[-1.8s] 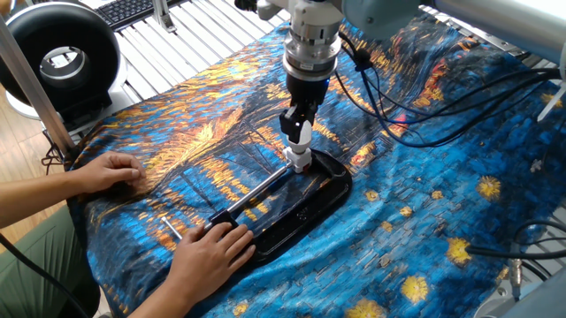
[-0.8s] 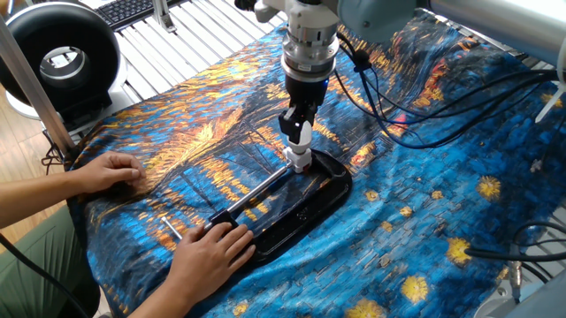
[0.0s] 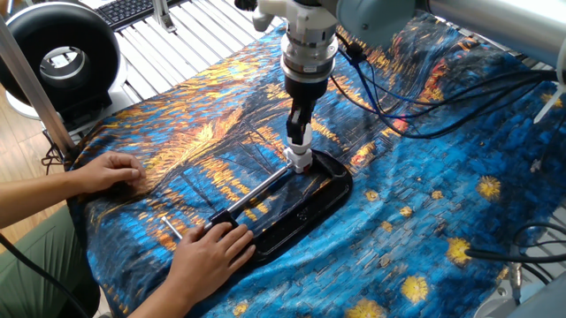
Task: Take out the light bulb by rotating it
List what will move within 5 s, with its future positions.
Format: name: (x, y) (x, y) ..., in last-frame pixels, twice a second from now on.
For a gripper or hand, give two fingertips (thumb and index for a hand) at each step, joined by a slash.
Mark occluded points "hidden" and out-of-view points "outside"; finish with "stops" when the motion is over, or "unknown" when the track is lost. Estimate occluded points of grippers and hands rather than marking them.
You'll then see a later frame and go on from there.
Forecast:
white light bulb: (299, 135) (299, 135) (300, 134) (298, 132) (296, 131) (289, 129) (290, 130) (291, 131) (292, 132) stops
white bulb socket: (299, 159) (299, 159) (298, 158) (295, 155) (293, 154) (289, 153) (290, 154) (291, 155) (292, 156) stops
hand on the right: (202, 225)/(229, 224) (202, 225)/(229, 224) (202, 225)/(230, 224) (203, 225)/(230, 223) (203, 225)/(230, 223) (200, 226)/(227, 223) (200, 226)/(227, 223) (198, 230)/(227, 223) (196, 235)/(227, 223) (195, 240)/(226, 223) (195, 241)/(226, 223)
gripper: (302, 136)/(305, 129) (303, 134)/(304, 128) (304, 129)/(303, 124) (301, 125)/(299, 120) (303, 132)/(294, 109) (306, 135)/(294, 107) (308, 137)/(301, 109) (306, 139)/(309, 113) (299, 139)/(312, 118) (294, 139)/(310, 120) (290, 139)/(307, 122)

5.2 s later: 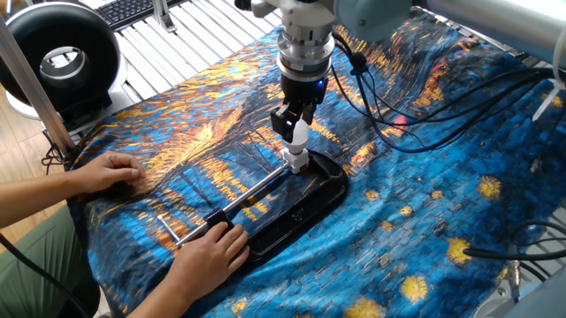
gripper: (289, 140)/(306, 124) (289, 142)/(306, 128) (292, 140)/(305, 130) (296, 138)/(304, 131) (295, 137)/(301, 131) (296, 137)/(300, 132) (297, 138)/(299, 132) (300, 135)/(301, 128) (299, 131)/(298, 125) (297, 128)/(295, 121) (292, 127)/(289, 120)

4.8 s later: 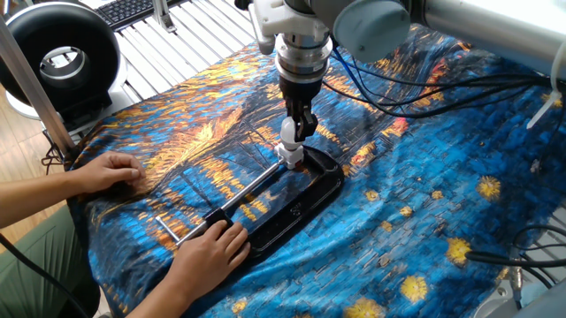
gripper: (294, 126)/(293, 121) (293, 130)/(288, 117) (295, 132)/(288, 116) (296, 134)/(288, 115) (298, 135)/(288, 113) (303, 136)/(293, 114) (309, 139)/(307, 116) (306, 138)/(314, 118) (298, 140)/(312, 122) (291, 141)/(307, 125) (287, 141)/(304, 127)

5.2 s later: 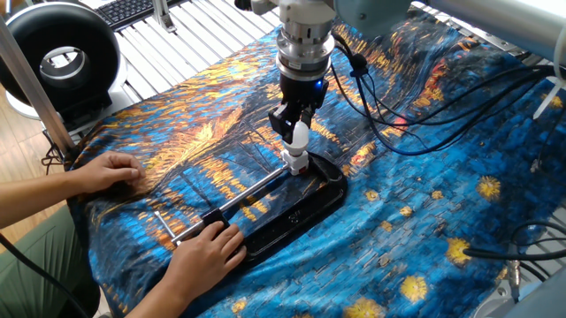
white light bulb: (296, 136) (296, 136) (295, 136) (295, 136) (295, 136) (297, 136) (299, 135) (301, 133) (295, 130) (289, 128) (286, 126)
white bulb socket: (295, 160) (295, 160) (295, 160) (295, 160) (295, 160) (296, 160) (297, 159) (297, 155) (292, 153) (287, 150) (284, 148)
gripper: (288, 141)/(304, 129) (291, 139)/(304, 128) (294, 135)/(303, 127) (294, 134)/(301, 125) (295, 135)/(300, 125) (300, 135)/(302, 124) (306, 133)/(306, 122) (307, 129)/(306, 119) (297, 126)/(293, 116) (291, 124)/(286, 110) (297, 130)/(282, 101)

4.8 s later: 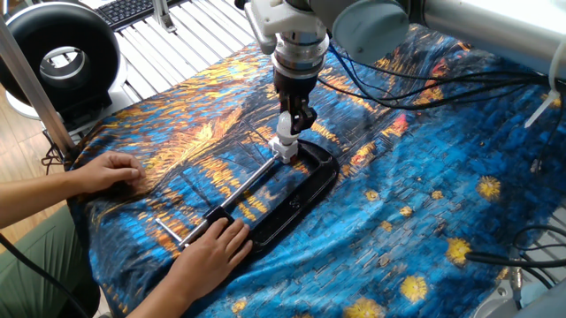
white light bulb: (287, 127) (283, 125) (286, 128) (291, 133) (296, 136) (298, 138) (298, 138) (295, 136) stops
white bulb socket: (284, 148) (283, 148) (287, 152) (291, 158) (295, 162) (297, 163) (297, 163) (294, 161) (289, 157) stops
gripper: (293, 127)/(282, 104) (299, 131)/(284, 103) (305, 136)/(302, 111) (297, 143)/(305, 122) (291, 144)/(304, 126) (289, 145)/(303, 131) (290, 144)/(303, 132) (291, 141)/(301, 131) (288, 138)/(295, 128) (291, 136)/(294, 126) (295, 131)/(294, 121)

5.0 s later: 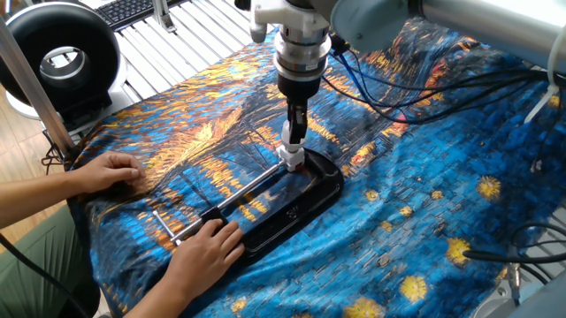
white light bulb: (294, 133) (288, 128) (282, 126) (280, 125) (288, 131) (296, 137) (299, 139) (299, 139) (300, 139) (298, 137) (295, 136)
white bulb socket: (291, 156) (285, 150) (282, 149) (281, 149) (288, 156) (296, 162) (299, 164) (299, 164) (299, 164) (297, 163) (294, 161)
gripper: (295, 131)/(294, 121) (292, 125)/(289, 115) (291, 127)/(284, 109) (295, 133)/(281, 107) (300, 139)/(295, 114) (293, 146)/(301, 126) (290, 145)/(304, 129) (290, 145)/(306, 131) (295, 142)/(305, 133) (296, 138)/(303, 133) (295, 136)/(299, 131)

